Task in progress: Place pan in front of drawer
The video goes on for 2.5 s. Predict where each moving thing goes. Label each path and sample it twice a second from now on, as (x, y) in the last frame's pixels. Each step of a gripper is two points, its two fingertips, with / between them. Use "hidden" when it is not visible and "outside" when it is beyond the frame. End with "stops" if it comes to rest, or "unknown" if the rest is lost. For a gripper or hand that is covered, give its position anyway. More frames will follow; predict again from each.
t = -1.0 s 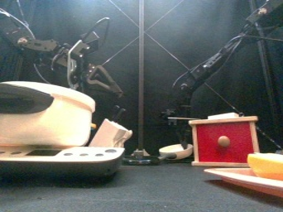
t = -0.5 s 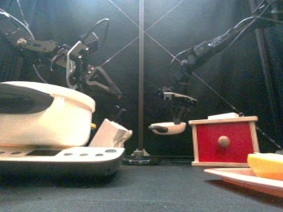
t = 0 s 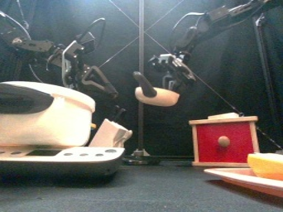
cream pan with black handle: (156, 94) (176, 80) (187, 95) (197, 115) (195, 140) (197, 158)
right gripper: (170, 92)/(174, 93) (198, 85)/(202, 88) (213, 97)/(218, 98) (225, 115)/(230, 114) (221, 137)/(227, 135) (220, 151)/(230, 148)

